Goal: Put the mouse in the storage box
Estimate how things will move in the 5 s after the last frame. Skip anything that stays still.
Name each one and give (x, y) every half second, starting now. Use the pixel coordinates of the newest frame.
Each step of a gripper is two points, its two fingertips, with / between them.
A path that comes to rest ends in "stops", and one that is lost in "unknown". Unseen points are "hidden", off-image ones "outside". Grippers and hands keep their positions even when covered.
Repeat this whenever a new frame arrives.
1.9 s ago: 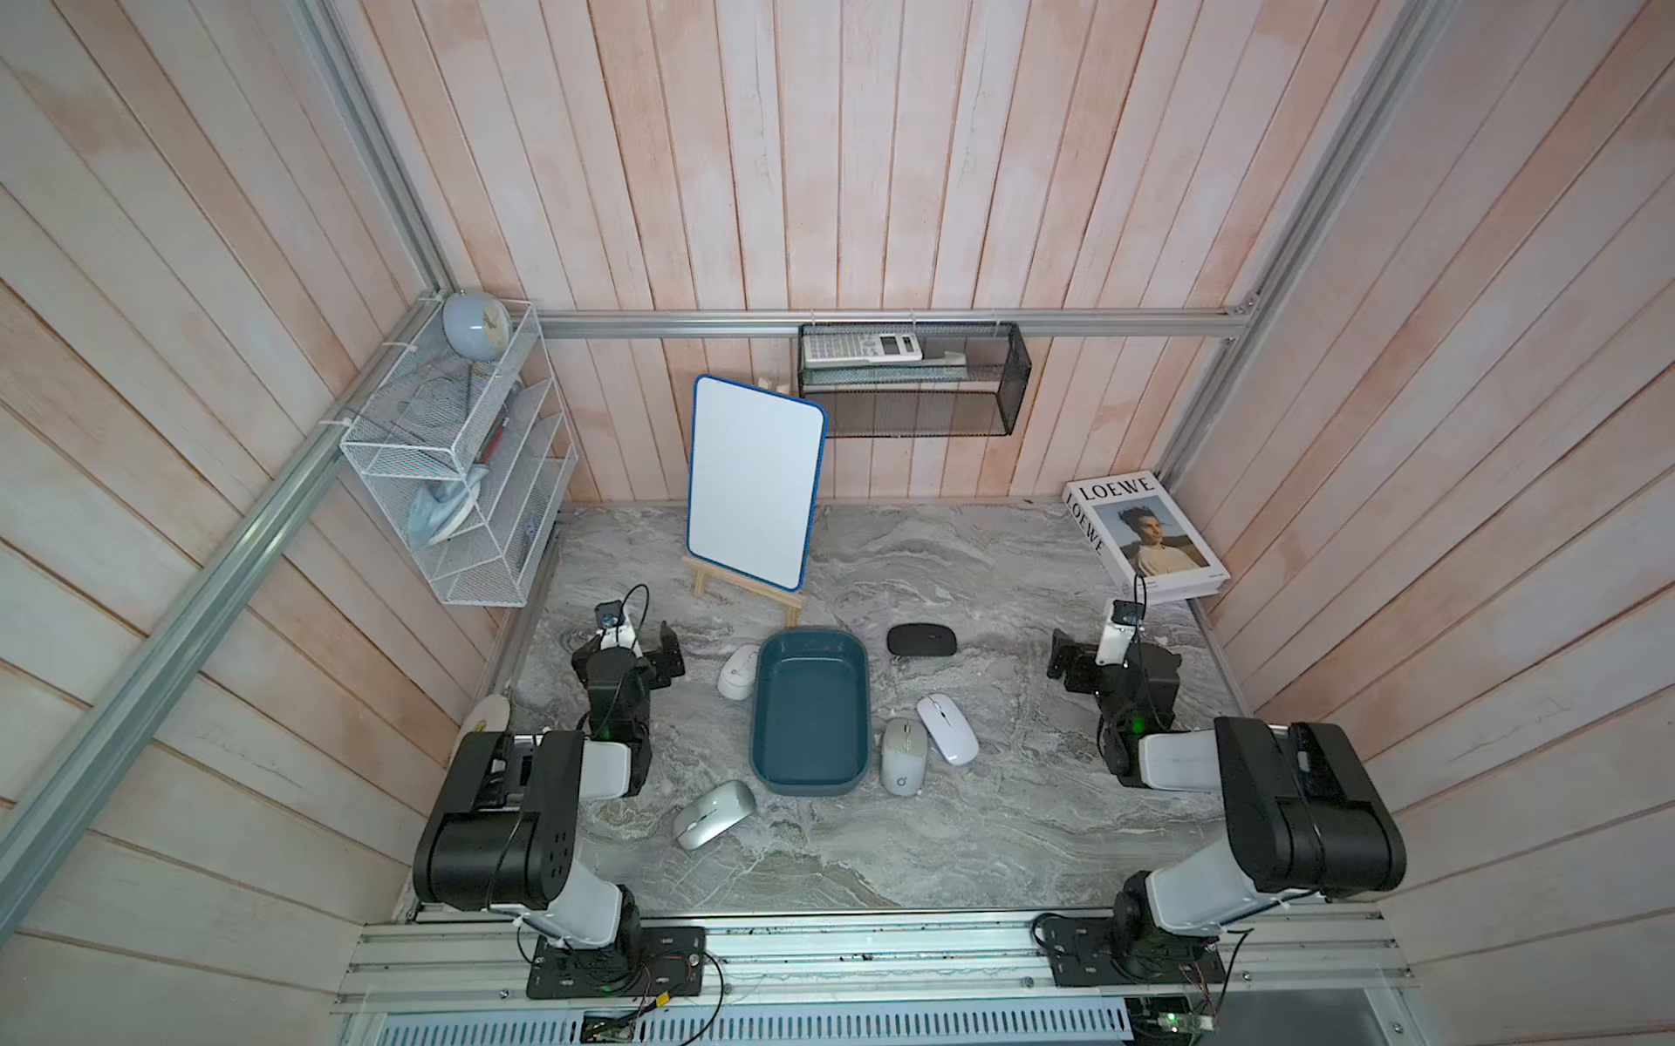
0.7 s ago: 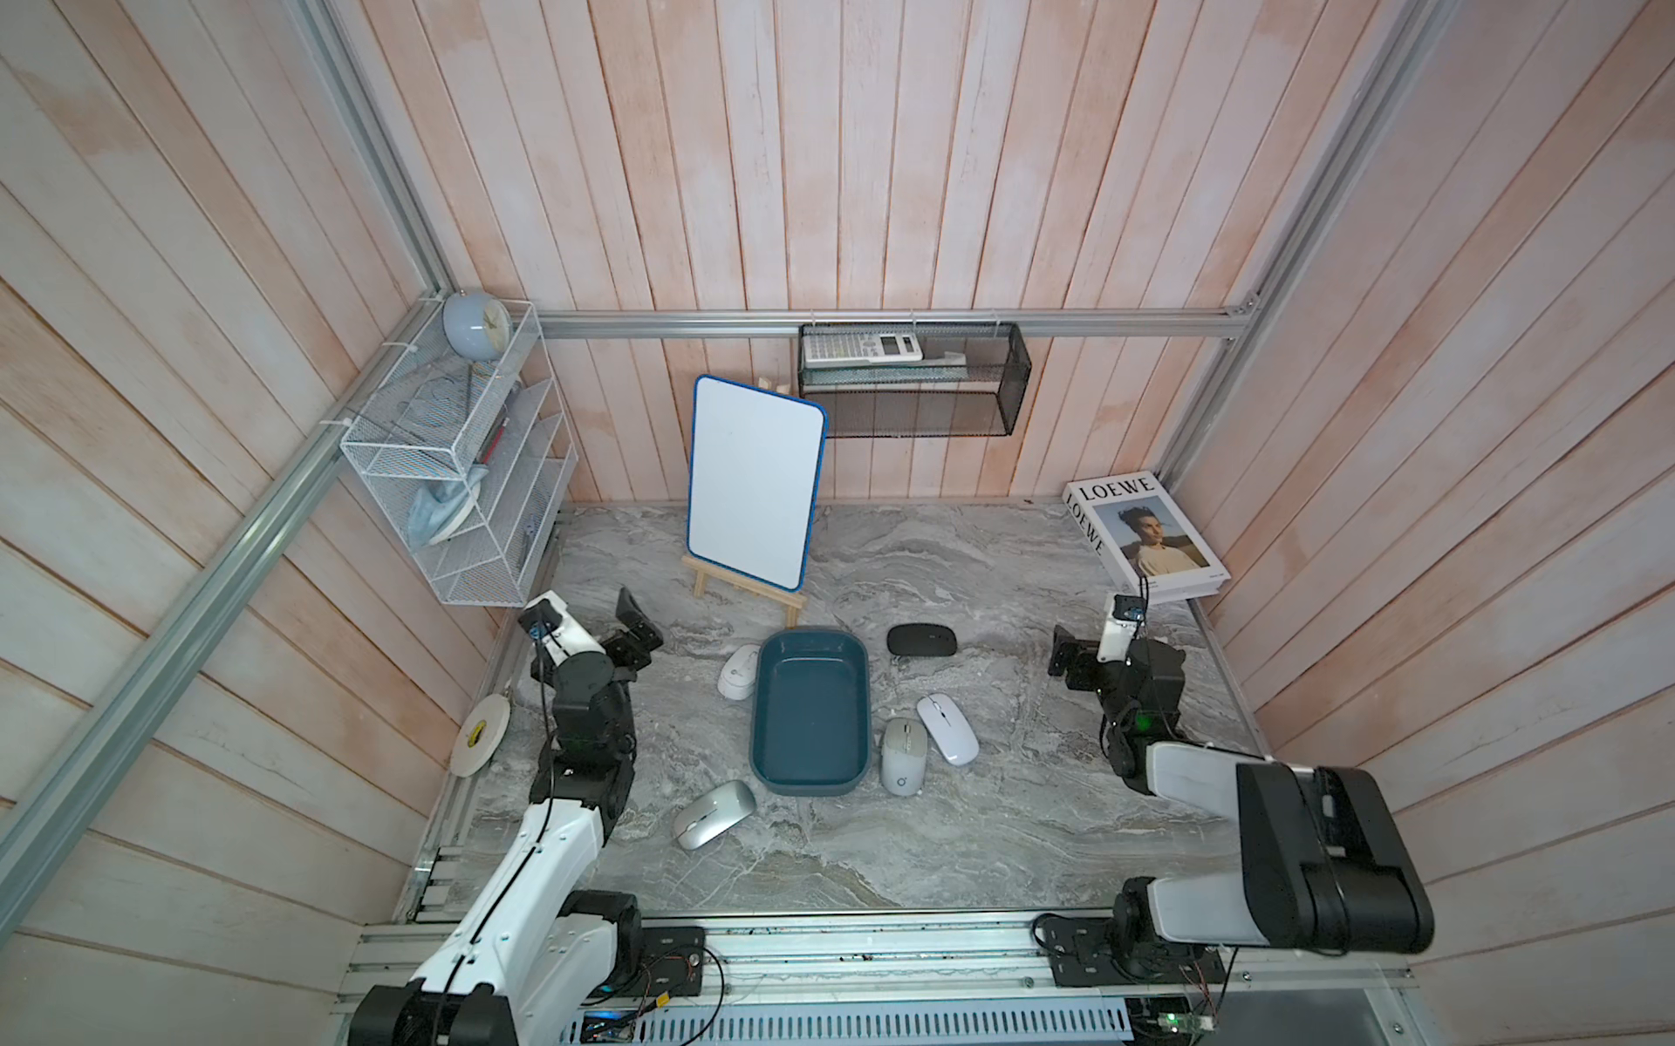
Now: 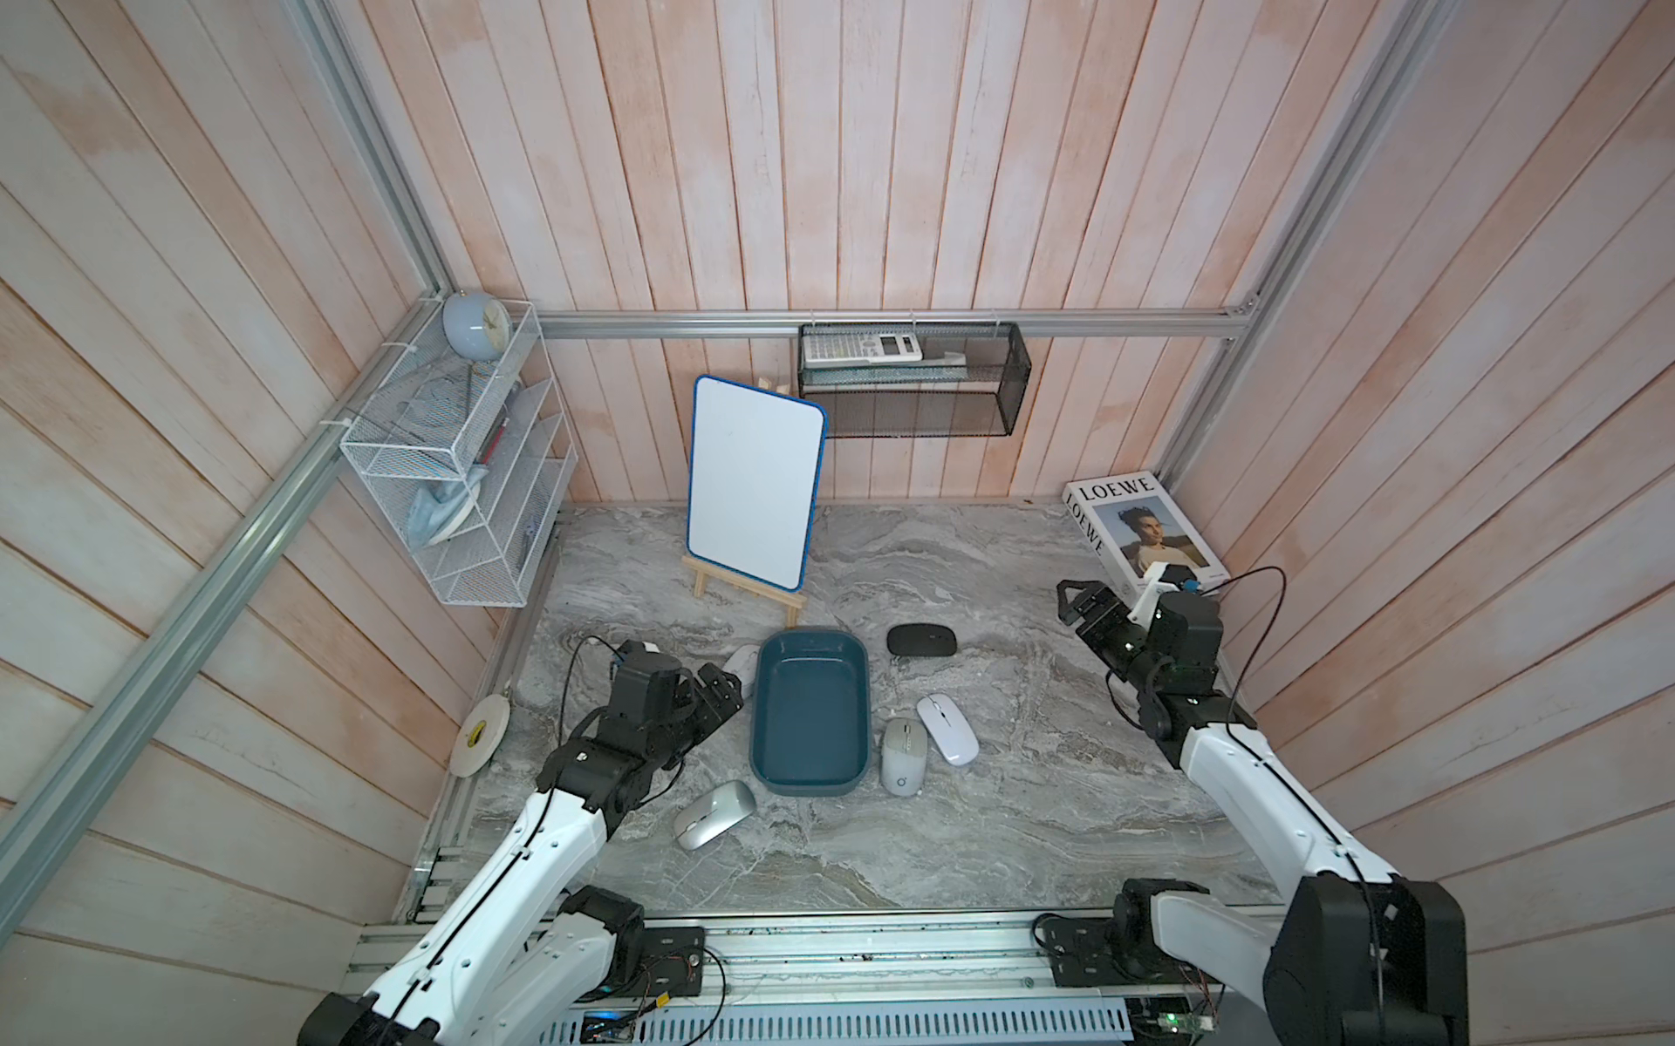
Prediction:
flat white mouse: (947, 727) (947, 727) (947, 727) (947, 727) (949, 727) (952, 727) (948, 692) (890, 667) (820, 670) (795, 677) (790, 685)
robot's left gripper: (693, 721)/(738, 681) (725, 715)/(785, 691) (682, 702)/(750, 681) (657, 712)/(731, 705) (659, 718)/(734, 711) (659, 716)/(734, 709) (658, 716)/(732, 709) (648, 713)/(723, 703) stops
robot's right gripper: (1061, 584)/(1095, 618) (968, 628)/(1011, 641) (949, 720)/(999, 717) (934, 755)/(986, 743) (930, 748)/(978, 734) (929, 733)/(966, 722) (934, 718)/(971, 708) (855, 642)/(894, 640) (789, 669)/(827, 671) (770, 672)/(807, 677) (769, 676)/(806, 682)

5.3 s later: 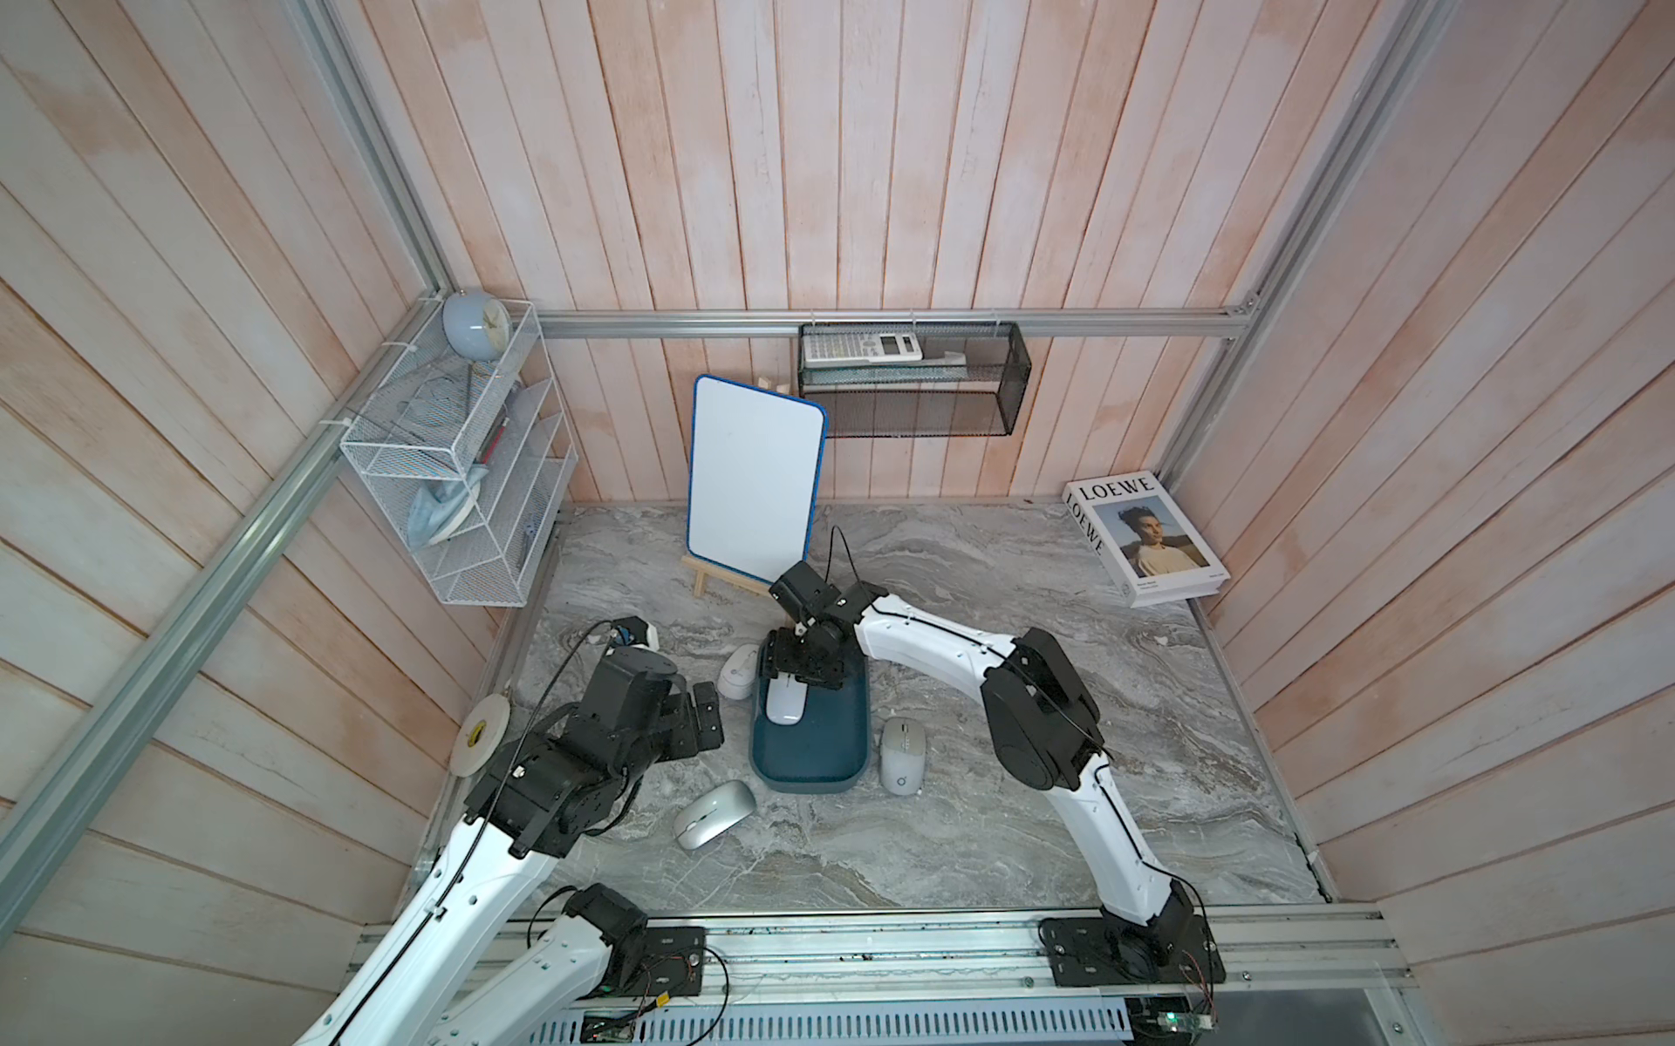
black mouse: (921, 638) (921, 638) (921, 638) (921, 639) (921, 648) (920, 660) (918, 662) (917, 661) (906, 651) (861, 653) (823, 680)
robot's right gripper: (763, 673)/(807, 682) (785, 624)/(831, 621) (913, 609)/(958, 601) (894, 615)/(934, 609) (892, 640)/(929, 637) (895, 673)/(938, 663) (899, 678)/(937, 661) (900, 670)/(933, 657) (906, 653)/(941, 641) (829, 661)/(869, 650) (797, 695)/(836, 686)

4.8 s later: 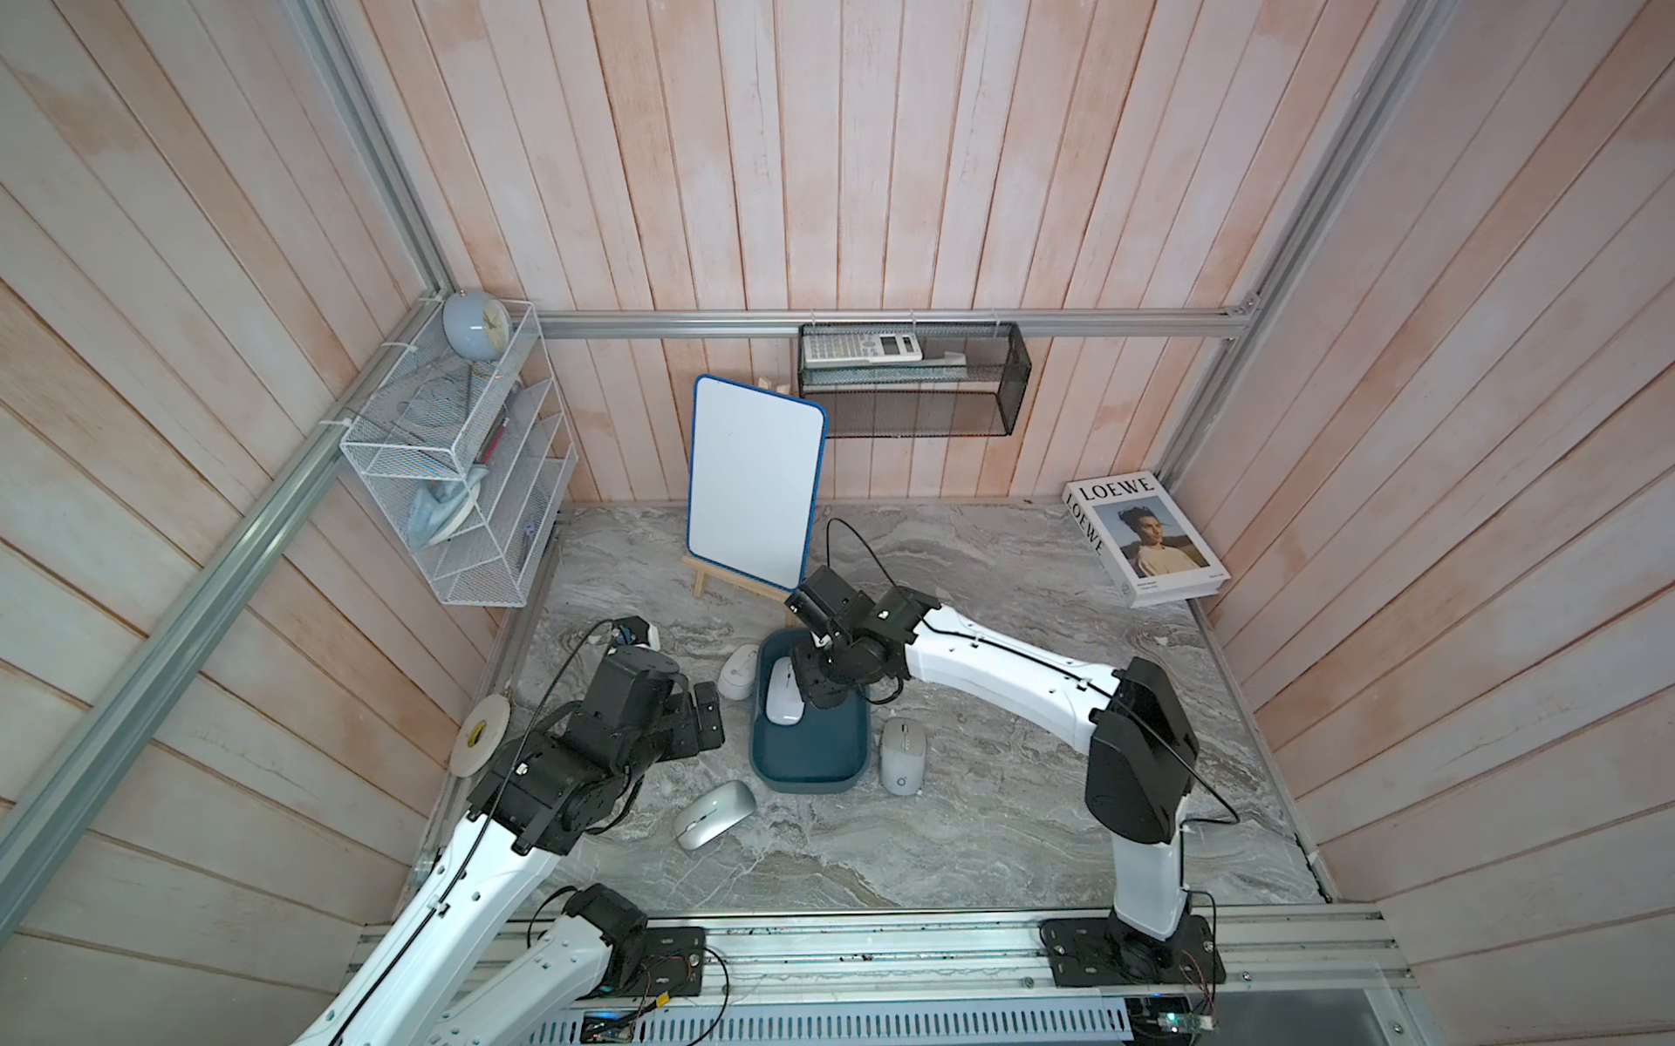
grey mouse: (903, 756) (903, 756) (903, 756) (903, 756) (903, 756) (903, 756) (903, 756) (901, 756) (900, 756) (904, 726) (870, 681)
robot's right gripper: (798, 681)/(837, 671) (804, 694)/(843, 687) (812, 686)/(850, 681) (805, 683)/(856, 677) (856, 630)/(914, 623) (924, 732)/(986, 728) (880, 742)/(939, 741) (875, 756)/(933, 755) (878, 753)/(921, 755) (895, 721)/(940, 726) (830, 675)/(870, 665)

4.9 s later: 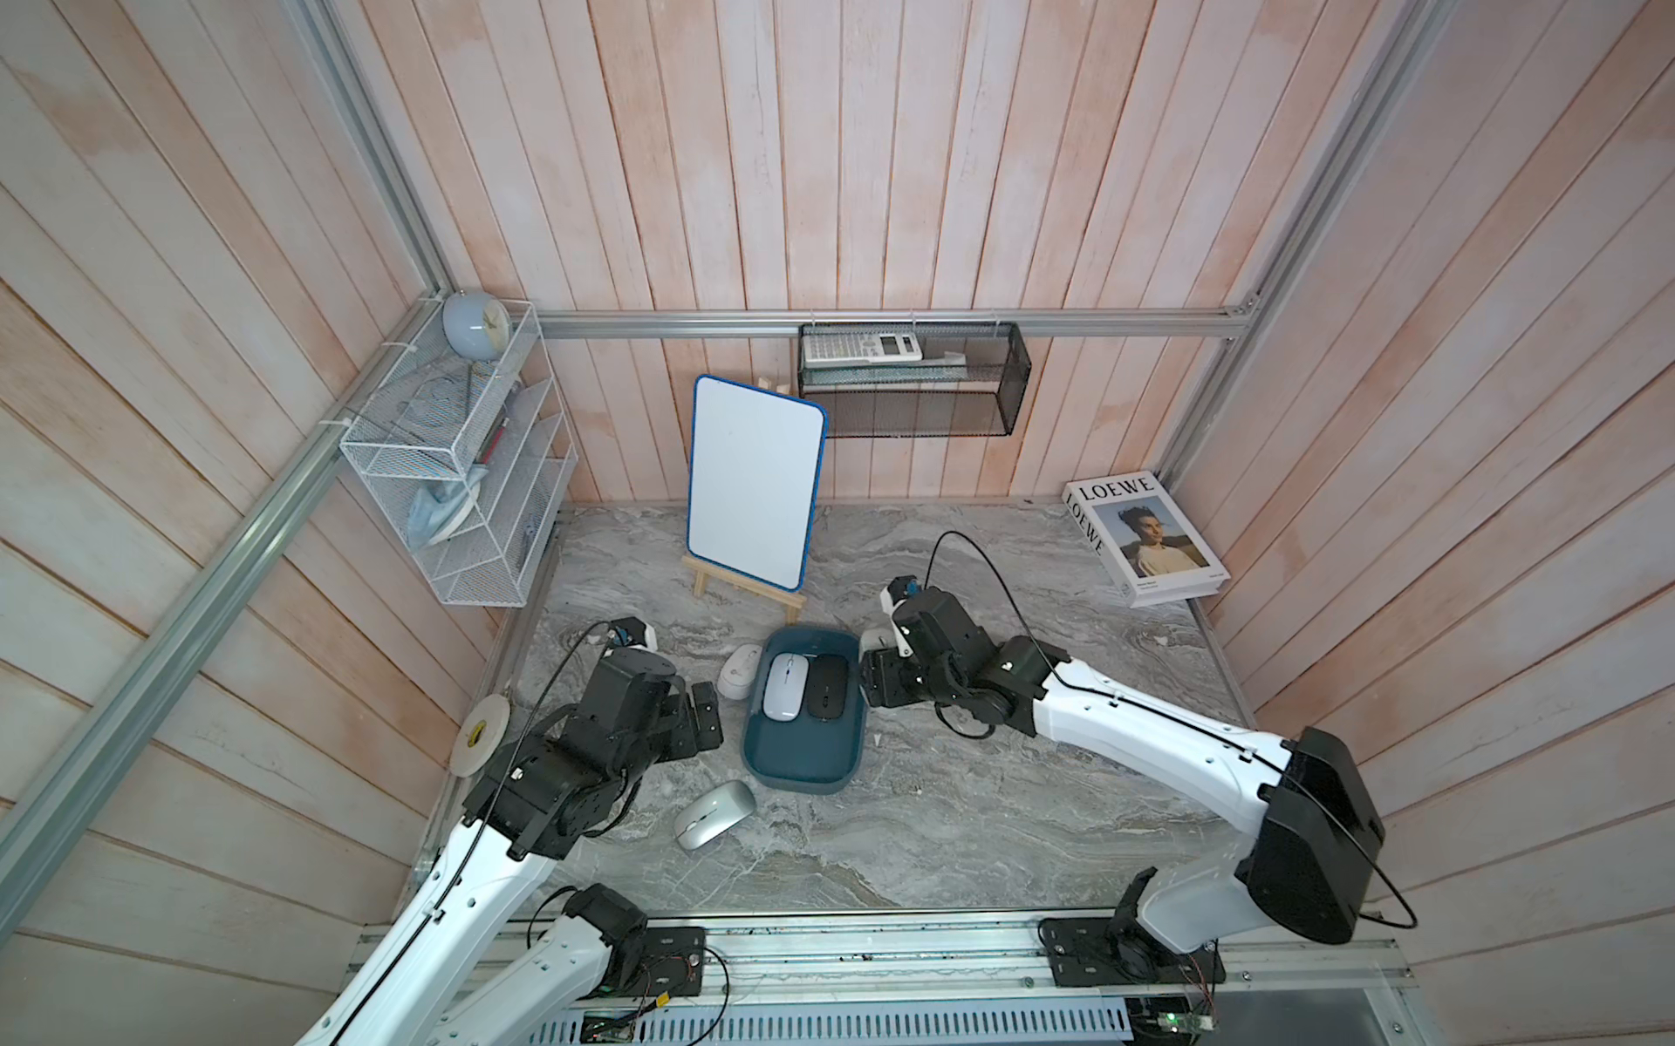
flat white mouse: (785, 685) (785, 685) hidden hidden (853, 685) stops
black mouse: (827, 685) hidden hidden hidden hidden hidden hidden (903, 677) stops
grey mouse: (887, 669) (801, 730) (810, 752) (826, 762) (880, 747) (905, 741) stops
teal storage box: (806, 709) (806, 709) (811, 711) (822, 718) (868, 709) (890, 702) stops
robot's left gripper: (639, 712)/(715, 699) (637, 712)/(713, 698) (639, 712)/(715, 699) (639, 712)/(716, 699) (639, 712)/(716, 699) (639, 712)/(715, 699) (647, 713)/(723, 701) (685, 658)/(754, 648) (716, 672)/(778, 677) stops
robot's right gripper: (857, 674)/(899, 666) (773, 741)/(805, 717) (784, 778)/(810, 744) (815, 784)/(837, 745) (864, 764)/(890, 729) (888, 753)/(919, 723) (883, 740)/(922, 705) (929, 661)/(985, 645) (967, 652)/(1031, 645) stops

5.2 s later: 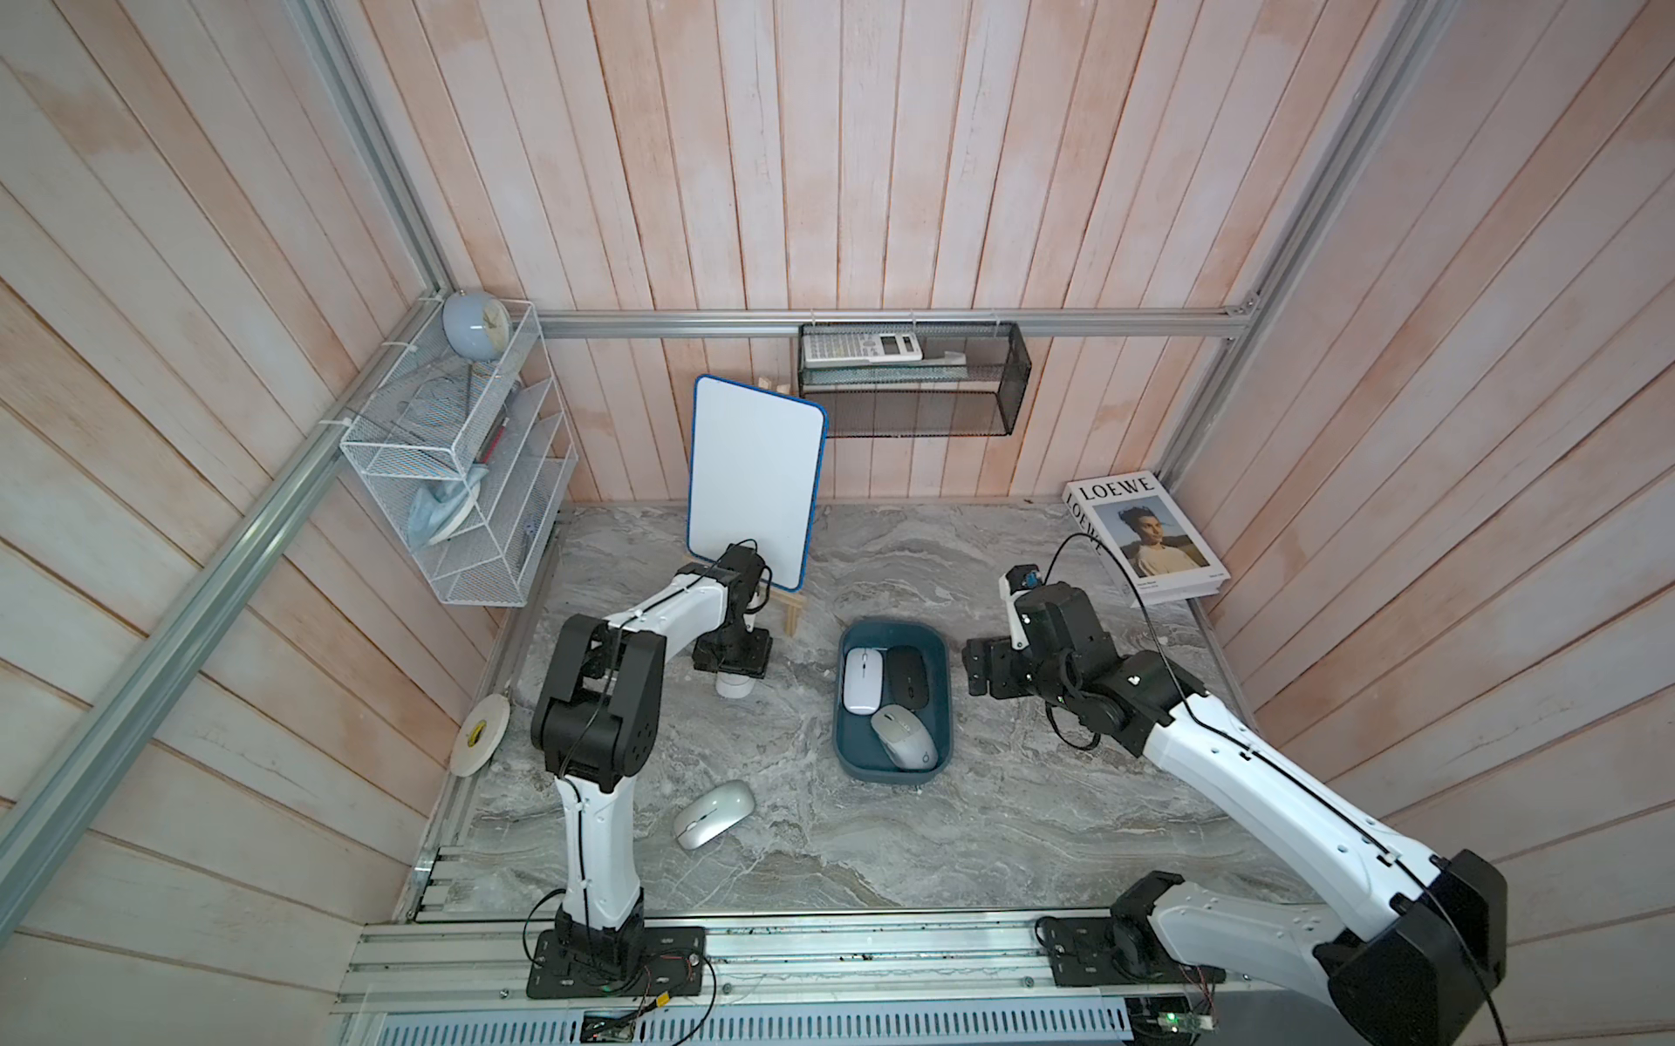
small rounded white mouse: (735, 672) (773, 681) (850, 695) (878, 716) (873, 722) (865, 731) stops
robot's left gripper: (725, 670)/(761, 675) (739, 673)/(778, 676) (851, 686)/(895, 688) (855, 712)/(898, 713) (851, 715)/(893, 716) (850, 720)/(892, 721) (842, 714)/(898, 717) (780, 682)/(846, 682) (680, 791)/(751, 779) (678, 803)/(743, 778) (690, 814)/(750, 781)

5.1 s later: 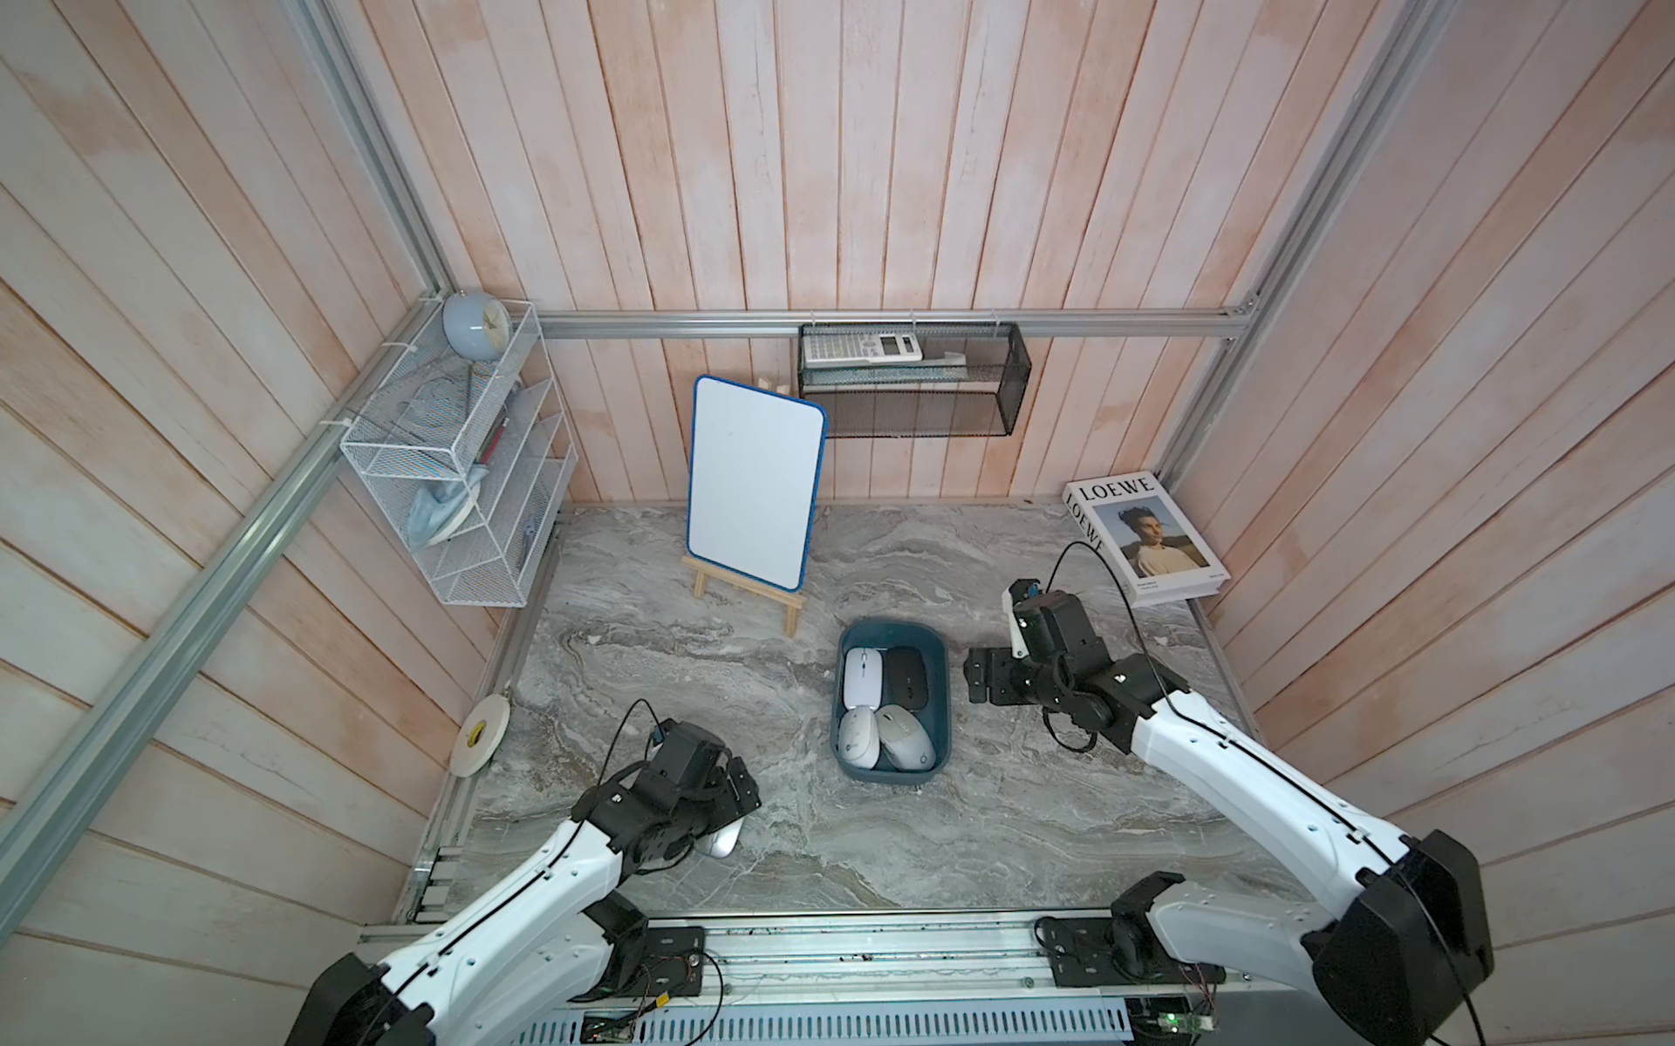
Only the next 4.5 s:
silver mouse: (725, 818) (733, 816) (734, 815) (742, 800) (764, 732) (866, 667) (897, 667) (895, 678) stops
robot's left gripper: (698, 821)/(756, 787) (711, 828)/(772, 802) (707, 818)/(758, 803) (713, 813)/(754, 803) (743, 724)/(787, 715) (847, 660)/(890, 659) (881, 665)/(920, 668) (880, 675)/(918, 679) (867, 670)/(927, 678) (748, 589)/(826, 588)
robot's right gripper: (965, 667)/(1026, 666) (963, 666)/(1023, 666) (963, 667)/(1023, 667) (964, 666)/(1025, 666) (964, 671)/(1025, 671) (1012, 675)/(1073, 691) (1009, 674)/(1068, 690) (1006, 676)/(1065, 692) (1006, 676)/(1064, 692) (1004, 655)/(1062, 671)

